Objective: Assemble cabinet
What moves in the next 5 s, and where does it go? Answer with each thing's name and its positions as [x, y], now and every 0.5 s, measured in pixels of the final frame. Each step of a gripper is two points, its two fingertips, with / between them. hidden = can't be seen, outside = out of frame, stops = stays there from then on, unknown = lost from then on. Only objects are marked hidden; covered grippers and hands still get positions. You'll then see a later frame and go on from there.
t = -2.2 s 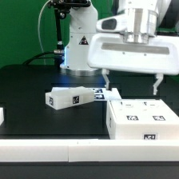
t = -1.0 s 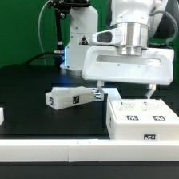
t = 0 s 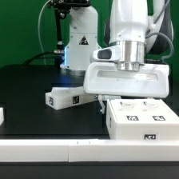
white cabinet body with doors: [143, 120] [143, 120] [143, 120] [143, 120] [142, 120] [143, 115] [144, 107] [146, 98] [143, 99] [141, 99] [139, 99]
gripper: [108, 114]/[141, 116] [117, 111]/[151, 112] [113, 113]/[148, 114] [122, 113]/[139, 114] [126, 113]/[135, 113] [127, 104]/[136, 104] [135, 78]/[145, 78] [134, 68]/[144, 67] [133, 69]/[144, 69] [133, 61]/[143, 62] [129, 63]/[140, 64]

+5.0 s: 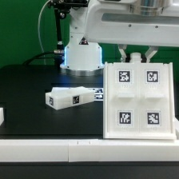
white cabinet body with doors: [139, 99] [141, 98] [143, 98] [144, 97] [143, 95] [142, 95] [142, 94] [142, 93] [136, 94] [135, 101] [141, 102]
gripper: [129, 63]/[140, 64] [133, 66]/[143, 67] [132, 61]/[142, 61] [131, 67]/[142, 67] [132, 62]/[142, 62] [132, 60]/[142, 60] [129, 55]/[141, 56] [136, 52]/[147, 53] [129, 56]/[141, 57] [130, 61]/[141, 63] [140, 62]/[151, 64]

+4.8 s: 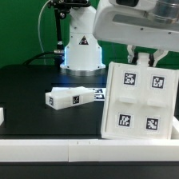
white cabinet body with doors: [141, 101] [142, 104] [143, 108] stops
gripper: [135, 62]/[147, 63] [143, 63]/[154, 64] [132, 64]/[146, 65] [117, 64]/[158, 66] [104, 44]/[144, 47] [100, 45]/[140, 49] [54, 52]/[91, 55] [32, 59]/[64, 63] [28, 63]/[59, 69] [37, 77]/[62, 87] [44, 83]/[64, 93]

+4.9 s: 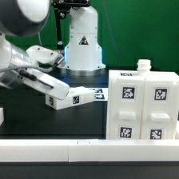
white rectangular cabinet top: [70, 98] [70, 98] [70, 98] [71, 98] [68, 91] [40, 92] [24, 105] [25, 108] stops
gripper: [43, 83]/[63, 92] [45, 84]/[64, 94] [48, 94]/[67, 105] [48, 95]/[66, 106] [49, 96]/[63, 104] [30, 60]/[46, 63] [26, 58]/[43, 59] [24, 61]/[46, 62] [11, 74]/[45, 73] [3, 82]/[40, 77] [2, 92]/[36, 85]

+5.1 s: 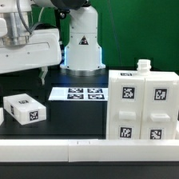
white rectangular cabinet top: [25, 108] [25, 108] [25, 108] [32, 101] [43, 87] [59, 75] [91, 60] [108, 46] [122, 33] [140, 44] [148, 54]
gripper: [2, 92]/[36, 86] [3, 104]/[36, 99] [7, 107]/[36, 103] [14, 103]/[37, 101] [34, 77]/[59, 75] [53, 66]/[79, 65] [80, 53]/[108, 53] [95, 35]/[124, 36] [109, 26]/[141, 26] [125, 40]/[157, 42] [128, 48]/[161, 50]

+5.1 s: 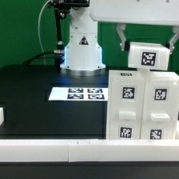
white cabinet body with doors: [143, 109] [144, 110] [143, 111] [143, 111] [146, 111] [149, 110] stops
white rectangular cabinet top: [149, 56] [149, 61] [146, 61] [146, 61] [149, 62] [152, 62] stops
gripper: [129, 50]/[162, 52] [130, 55]/[162, 57] [129, 56]/[162, 58] [135, 56]/[163, 59] [144, 56]/[161, 59] [155, 57]/[155, 60] [155, 55]/[156, 59] [147, 40]/[177, 37] [140, 42]/outside [137, 42]/outside [150, 42]/outside

